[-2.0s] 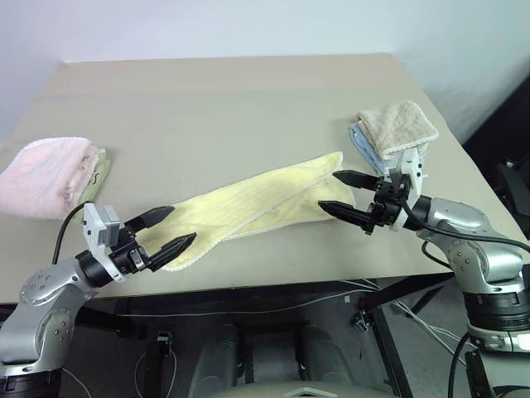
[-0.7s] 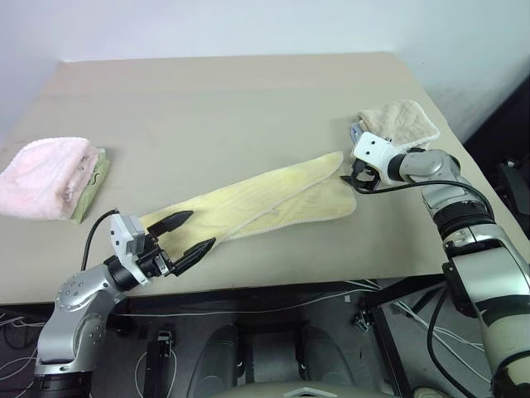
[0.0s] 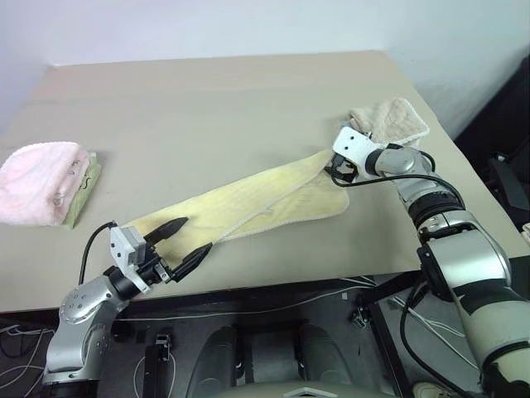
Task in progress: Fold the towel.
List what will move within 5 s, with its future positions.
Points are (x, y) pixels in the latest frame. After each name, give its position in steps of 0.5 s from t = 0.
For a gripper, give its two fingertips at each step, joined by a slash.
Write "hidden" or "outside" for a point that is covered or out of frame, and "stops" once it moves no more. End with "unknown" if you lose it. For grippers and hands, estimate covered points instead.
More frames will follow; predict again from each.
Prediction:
yellow towel: (241, 208) (241, 208) (241, 208) (247, 196) (254, 183) (261, 170) (260, 162) (260, 160) (262, 159) (255, 145) (233, 115)
left gripper: (188, 218)/(213, 243) (184, 215)/(211, 238) (180, 211)/(210, 234) (184, 215)/(212, 241) (194, 222)/(219, 251) (205, 229)/(226, 262) (206, 232)/(225, 266) (208, 238)/(224, 265) (201, 238)/(209, 249) (167, 191)/(169, 193) (110, 90)/(112, 92)
right gripper: (334, 155)/(324, 168) (328, 154)/(322, 162) (321, 153)/(320, 155) (327, 126)/(326, 128) (332, 100)/(331, 102) (337, 74)/(336, 76) (331, 48)/(331, 51) (329, 39)/(328, 43) (328, 41)/(328, 45) (335, 44)/(334, 47) (354, 42)/(352, 47)

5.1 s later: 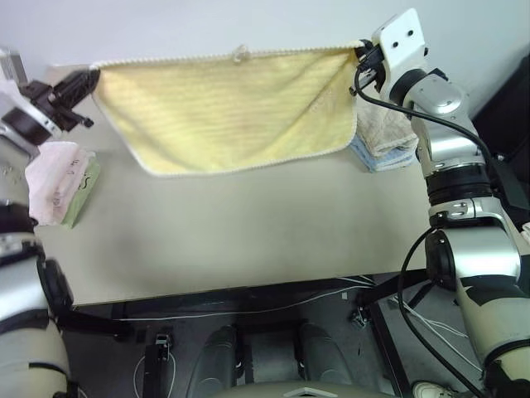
yellow towel: (229, 109) (225, 137) (221, 201) (215, 227) (220, 209) (217, 148) (217, 100) (211, 130) (203, 158) (204, 165) (206, 164)
left gripper: (99, 70)/(100, 72) (97, 114)/(98, 116) (89, 208)/(90, 211) (75, 240)/(75, 242) (68, 191)/(69, 193) (79, 110)/(79, 113) (76, 67)/(77, 70) (85, 95)/(86, 97) (92, 117)/(93, 120) (96, 127)/(97, 130) (98, 131)/(98, 134)
right gripper: (358, 42)/(356, 46) (344, 131)/(342, 135) (345, 226)/(343, 235) (352, 265)/(349, 275) (364, 197)/(362, 202) (349, 104)/(346, 109) (347, 58)/(344, 64) (331, 113)/(326, 122) (313, 167)/(307, 180) (309, 167)/(304, 178) (309, 149)/(306, 155)

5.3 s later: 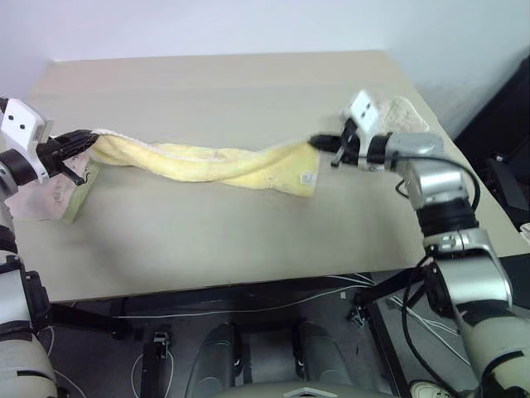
yellow towel: (208, 164) (207, 82) (214, 158) (228, 194) (228, 207) (223, 206) stops
left gripper: (99, 133)/(99, 136) (63, 51)/(64, 53) (92, 136)/(93, 138) (92, 202)/(93, 204) (88, 216)/(89, 218) (105, 198)/(106, 200) (114, 187)/(118, 190) (105, 176)/(122, 187) (118, 168)/(140, 184) (172, 167)/(189, 182) (201, 173)/(217, 187)
right gripper: (310, 138)/(308, 142) (347, 21)/(345, 25) (349, 146)/(347, 149) (367, 203)/(365, 207) (366, 213)/(363, 217) (341, 176)/(338, 181) (330, 166)/(327, 171) (324, 158)/(315, 172) (333, 165)/(326, 177) (349, 183)/(351, 192) (342, 200)/(346, 217)

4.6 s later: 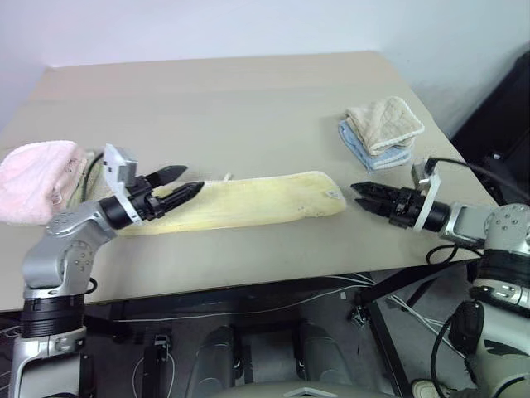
yellow towel: (223, 202) (221, 203) (215, 204) (215, 204) (246, 203) (271, 207) (261, 207) (251, 207) (242, 206) stops
left gripper: (188, 167)/(205, 182) (202, 174)/(218, 189) (207, 180)/(224, 196) (205, 182)/(223, 197) (206, 180)/(224, 196) (214, 177)/(229, 192) (213, 179)/(229, 196) (212, 183)/(228, 200) (211, 187)/(228, 204) (244, 162)/(253, 174) (278, 186)/(283, 192)
right gripper: (350, 186)/(354, 199) (339, 198)/(344, 216) (324, 186)/(333, 209) (322, 196)/(323, 198) (356, 205)/(357, 207) (382, 198)/(383, 200) (348, 201)/(346, 206) (316, 208)/(312, 216) (284, 216)/(277, 226) (295, 180)/(285, 193) (296, 174)/(291, 181)

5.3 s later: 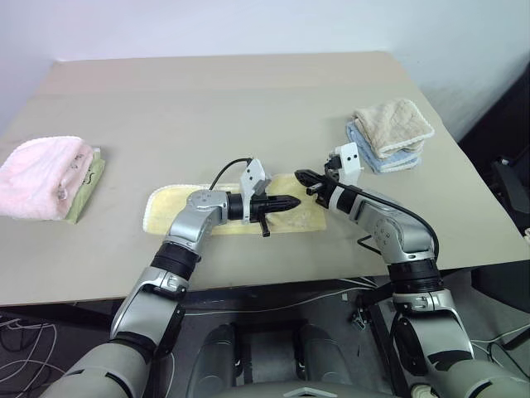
yellow towel: (237, 206) (234, 208) (231, 209) (230, 210) (231, 210) (232, 210) (242, 208) (255, 205) (267, 202) (283, 202) (289, 205)
left gripper: (299, 200)/(301, 202) (292, 212)/(294, 215) (241, 171)/(257, 183) (174, 197)/(201, 205) (162, 232)/(168, 228) (158, 222)/(159, 215) (184, 210)/(184, 206) (216, 200)/(217, 199) (249, 190)/(250, 192) (298, 189)/(299, 190) (321, 198)/(323, 199)
right gripper: (296, 171)/(295, 173) (286, 184)/(285, 187) (281, 175)/(274, 185) (277, 179)/(265, 204) (275, 181)/(263, 211) (277, 180)/(266, 210) (294, 169)/(279, 196) (314, 156)/(295, 178) (335, 143)/(311, 161) (377, 146)/(346, 159) (393, 153)/(360, 164)

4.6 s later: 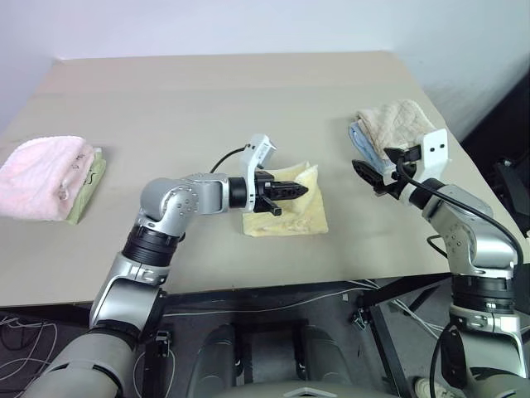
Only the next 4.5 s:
yellow towel: (286, 202) (290, 206) (291, 206) (290, 205) (287, 208) (288, 207) (285, 206) (281, 206) (277, 207) (296, 165)
left gripper: (307, 189)/(308, 191) (325, 200)/(326, 201) (290, 181)/(293, 183) (277, 181)/(280, 183) (277, 208)/(280, 211) (254, 187)/(265, 194) (233, 182)/(255, 196) (225, 193)/(249, 208) (226, 198)/(249, 213) (227, 197)/(251, 212)
right gripper: (383, 149)/(352, 161) (395, 153)/(362, 165) (338, 156)/(323, 163) (304, 170)/(300, 173) (300, 188)/(297, 191) (311, 185)/(299, 194) (312, 189)/(299, 196) (302, 204)/(296, 203) (300, 211)/(298, 209) (310, 157)/(309, 156)

